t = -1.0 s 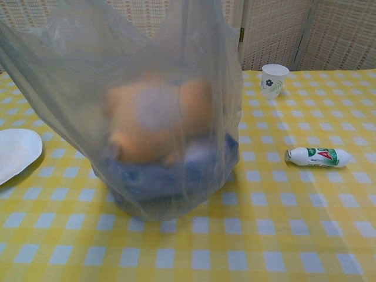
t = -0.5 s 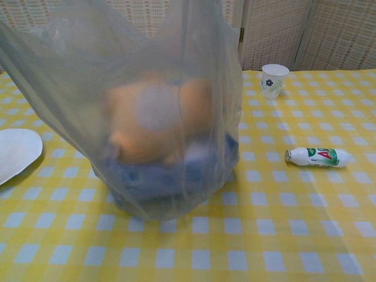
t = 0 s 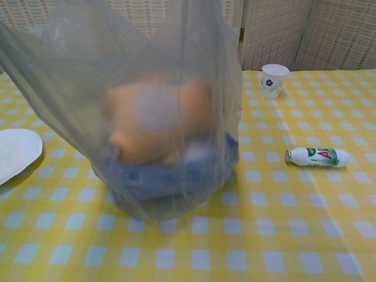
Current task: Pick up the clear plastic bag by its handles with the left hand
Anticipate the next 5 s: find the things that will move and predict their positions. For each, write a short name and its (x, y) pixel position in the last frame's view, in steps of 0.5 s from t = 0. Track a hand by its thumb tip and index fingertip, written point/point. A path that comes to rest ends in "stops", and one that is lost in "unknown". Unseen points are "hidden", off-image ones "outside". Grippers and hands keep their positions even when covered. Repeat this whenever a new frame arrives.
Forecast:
clear plastic bag with contents: (144, 103) (144, 103) (144, 103) (143, 103) (142, 104) (141, 104) (141, 105) (143, 105) (146, 107) (150, 110) (152, 112)
left robot hand: outside (0, 85)/(26, 0) (0, 97)/(62, 0) (0, 94)/(70, 0) (0, 96)/(70, 0) (3, 104)/(83, 0) (20, 110)/(98, 0) (43, 109)/(115, 0) (64, 87)/(148, 0) (78, 64)/(179, 0) (96, 55)/(198, 0)

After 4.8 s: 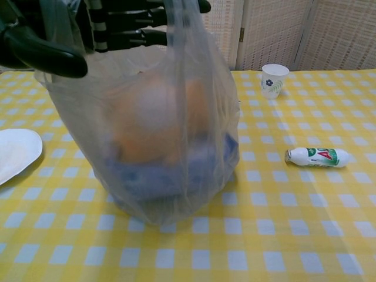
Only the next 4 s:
clear plastic bag with contents: (151, 112) (154, 112) (162, 111) (170, 111) (173, 110) (168, 107) (166, 97) (158, 67) (152, 44)
left robot hand: (84, 69)/(191, 0) (113, 33)/(209, 0) (152, 15)/(236, 0) (189, 0)/(266, 0) (219, 0)/(295, 0) (207, 0)/(237, 0) outside outside outside

